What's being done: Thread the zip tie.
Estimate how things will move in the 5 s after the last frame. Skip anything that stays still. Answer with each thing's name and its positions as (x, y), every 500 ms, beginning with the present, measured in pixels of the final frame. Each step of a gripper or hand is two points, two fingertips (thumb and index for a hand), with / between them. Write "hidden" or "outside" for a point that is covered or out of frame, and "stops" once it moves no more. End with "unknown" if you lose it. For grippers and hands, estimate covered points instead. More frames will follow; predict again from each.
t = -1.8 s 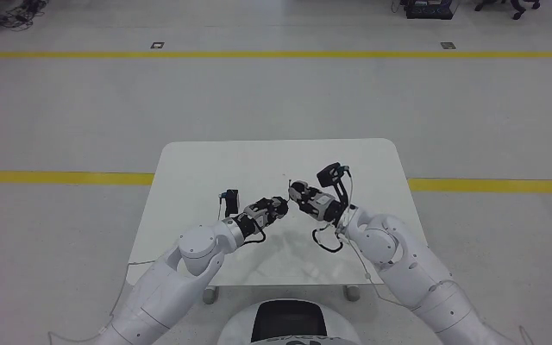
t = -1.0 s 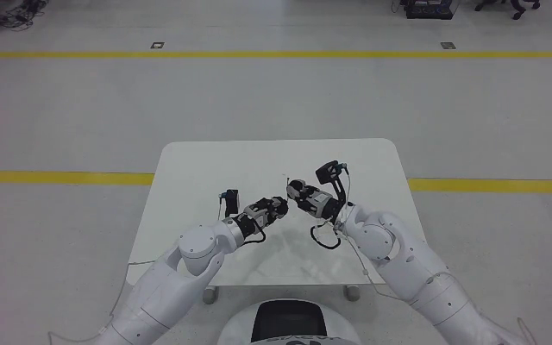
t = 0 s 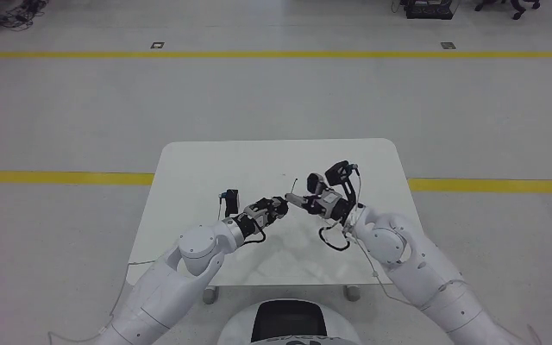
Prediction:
black zip tie: (292, 191) (290, 189) (281, 184) (283, 181) (284, 178) (281, 176) (269, 174) (275, 175) (279, 177) (282, 178) (284, 180)
black zip tie: (279, 210) (278, 210) (273, 208) (275, 206) (277, 205) (275, 202) (267, 199) (273, 201) (278, 203) (281, 205) (283, 207)
robot's left gripper: (284, 201)/(284, 200) (283, 200)/(283, 199) (276, 195)/(276, 194) (278, 196)/(277, 195) (282, 191)/(282, 191) (282, 190)/(282, 189) (273, 187)/(272, 187) (278, 188)/(278, 188) (284, 190)/(283, 190) (287, 193)/(287, 193) (289, 194)/(289, 194)
robot's right gripper: (285, 197)/(309, 179) (290, 195)/(316, 177) (318, 174)/(319, 180) (318, 179)/(317, 189) (337, 176)/(312, 199) (335, 178)/(308, 203) (350, 180)/(307, 212) (341, 181)/(299, 214) (333, 187)/(292, 216) (313, 193)/(292, 209) (308, 195)/(293, 206)

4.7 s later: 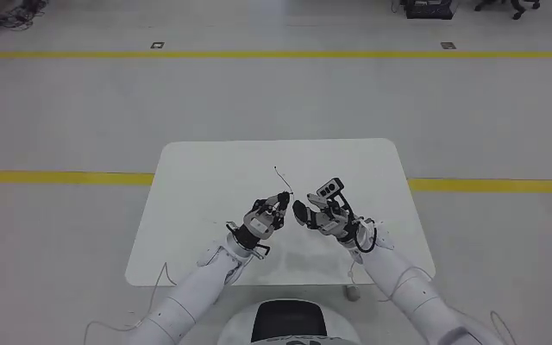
black zip tie: (284, 179) (285, 181) (285, 181) (285, 183) (285, 184) (287, 186) (290, 187) (293, 189) (294, 192) (295, 196) (296, 198)
robot's right gripper: (311, 194)/(293, 208) (307, 195)/(294, 205) (303, 197)/(292, 206) (302, 197)/(293, 204) (301, 198)/(296, 202) (300, 198)/(298, 199) (297, 200)/(297, 201) (296, 201)/(296, 202) (298, 202)/(298, 203) (300, 203)/(300, 203) (303, 204)/(303, 204)

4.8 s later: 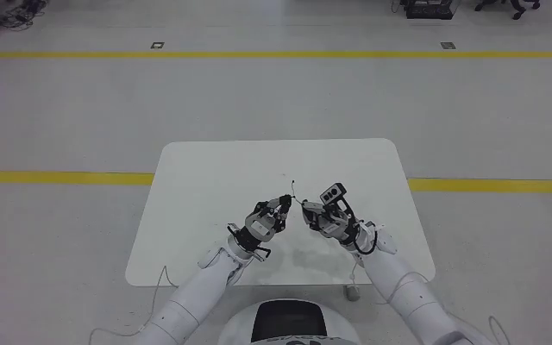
black zip tie: (295, 198) (297, 199) (300, 200) (302, 200) (303, 200) (303, 200) stops

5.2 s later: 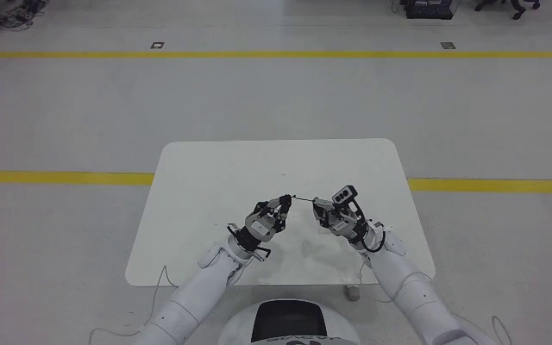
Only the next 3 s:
robot's right gripper: (313, 200)/(313, 200) (314, 199)/(314, 200) (337, 186)/(309, 207) (347, 183)/(307, 212) (357, 179)/(317, 204) stops

